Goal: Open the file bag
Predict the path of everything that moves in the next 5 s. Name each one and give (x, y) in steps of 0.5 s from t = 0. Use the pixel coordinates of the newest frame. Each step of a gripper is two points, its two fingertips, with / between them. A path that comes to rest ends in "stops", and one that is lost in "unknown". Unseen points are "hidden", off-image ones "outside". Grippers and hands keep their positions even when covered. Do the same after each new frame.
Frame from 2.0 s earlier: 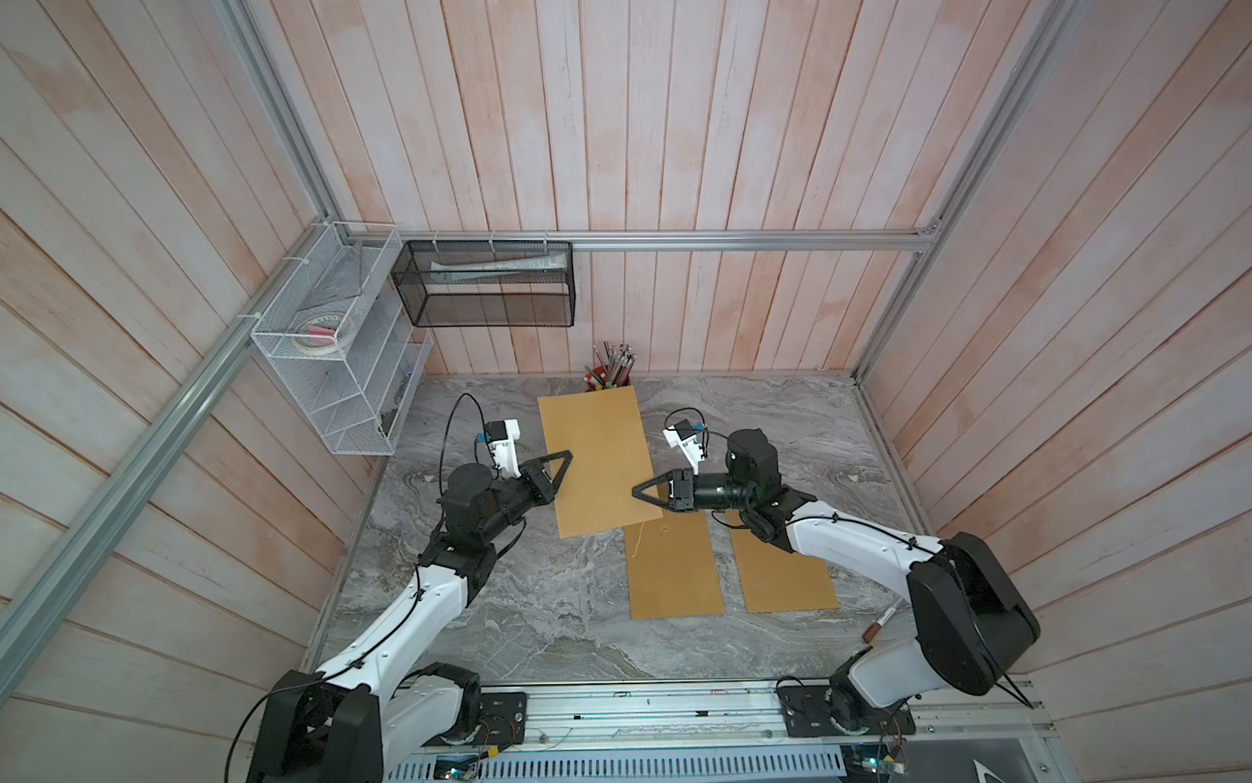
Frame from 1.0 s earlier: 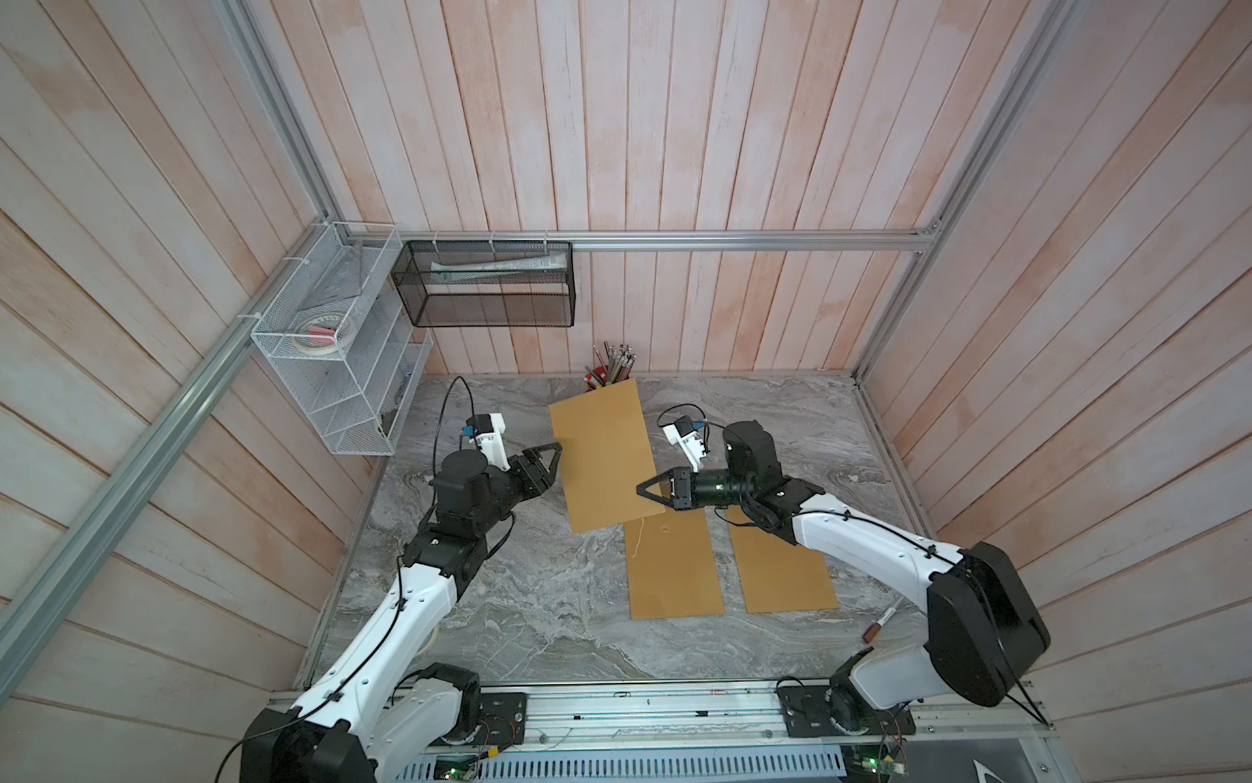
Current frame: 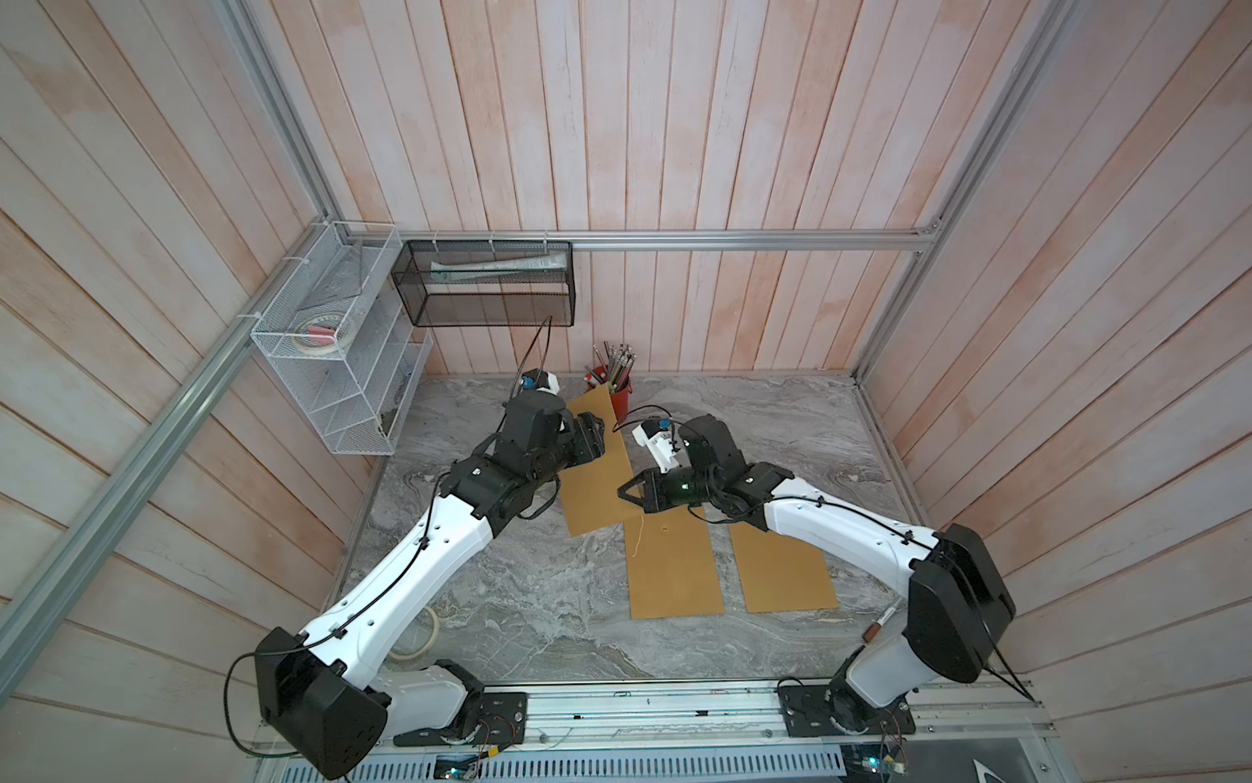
brown paper file bag: (597, 460) (591, 467) (591, 468) (595, 464) (594, 460) (593, 457) (594, 453) (598, 446) (592, 438) (583, 434) (595, 443)
robot's left gripper: (569, 434)/(602, 425) (584, 428)/(618, 419) (585, 420)/(617, 413) (586, 416)/(614, 410) (580, 408)/(607, 400) (582, 410)/(603, 403) (585, 403)/(595, 400) (583, 404)/(586, 403) (573, 407)/(574, 407) (550, 397)/(551, 396) (569, 405)/(570, 405)
robot's right gripper: (619, 493)/(620, 493) (613, 496)/(613, 495) (610, 490)/(611, 490) (613, 490)/(614, 490) (605, 490)/(606, 490) (605, 485)/(605, 485) (603, 480)/(603, 480) (593, 483)/(602, 480) (584, 492)/(595, 487) (594, 508)/(605, 503) (647, 482)/(656, 480)

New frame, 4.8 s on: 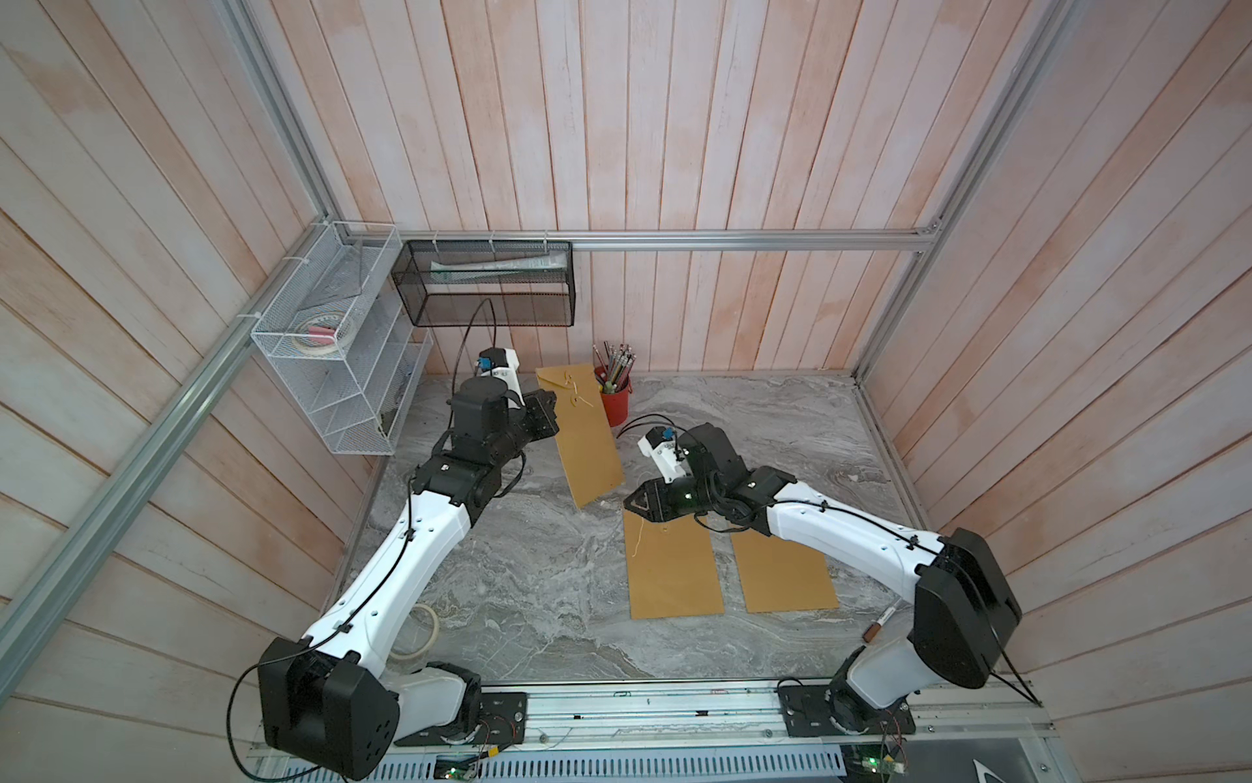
brown paper file bag: (581, 433) (621, 463) (632, 474) (635, 474) (636, 474) (637, 473) (636, 474) (636, 477) (631, 473) stops
robot's left gripper: (554, 397)/(554, 397) (588, 425)/(589, 425) (599, 435)/(599, 435) stops
robot's right gripper: (625, 504)/(636, 501) (672, 452)/(679, 452) (675, 433)/(679, 432) (673, 430)/(676, 430) (672, 429)/(676, 429) (671, 427)/(674, 427) (672, 426)/(672, 426) (670, 427)/(670, 427) (677, 427)/(681, 425) (647, 433)/(654, 428) (643, 443)/(652, 436)

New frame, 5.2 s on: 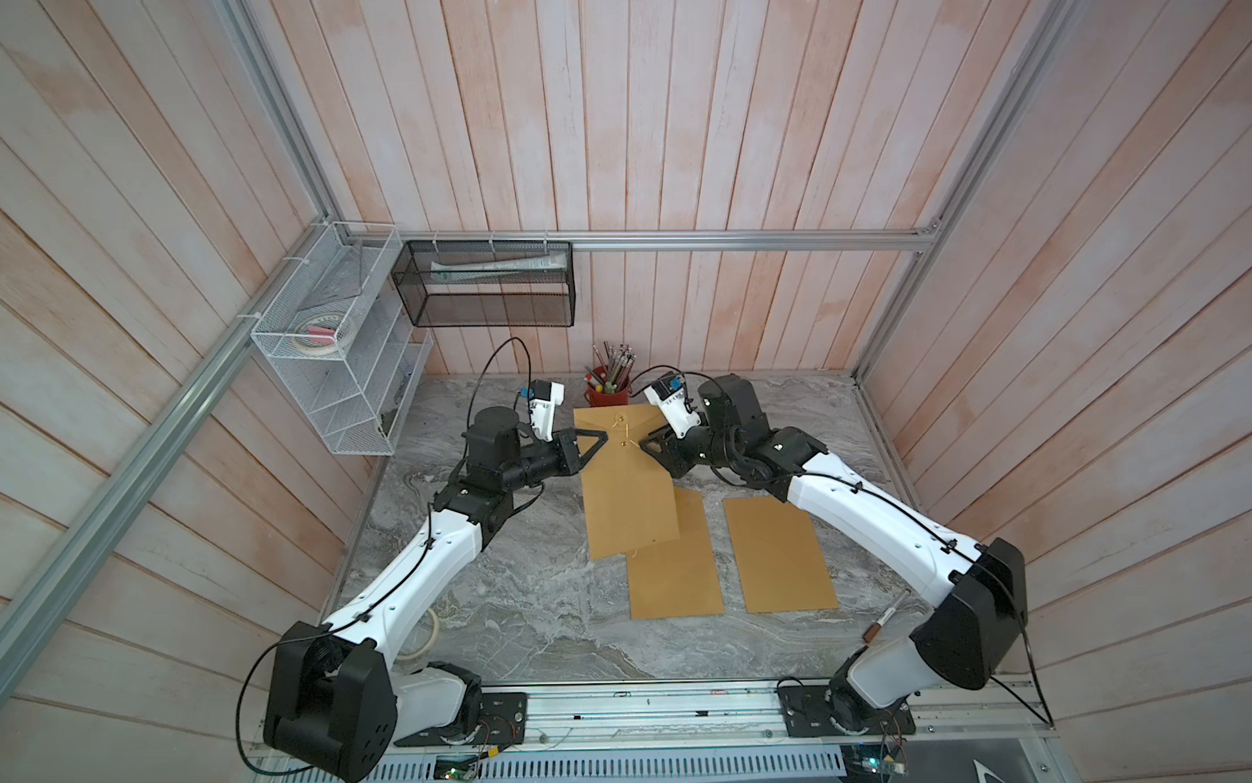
robot's right gripper: (640, 445)/(649, 438) (637, 447)/(645, 440) (633, 451)/(640, 445) (635, 450)/(635, 450) (634, 448)/(634, 447) (632, 440)/(633, 439) (629, 433)/(629, 433) (623, 431)/(623, 431) (619, 429)/(619, 429) (646, 430)/(651, 427) (647, 448)/(652, 445)

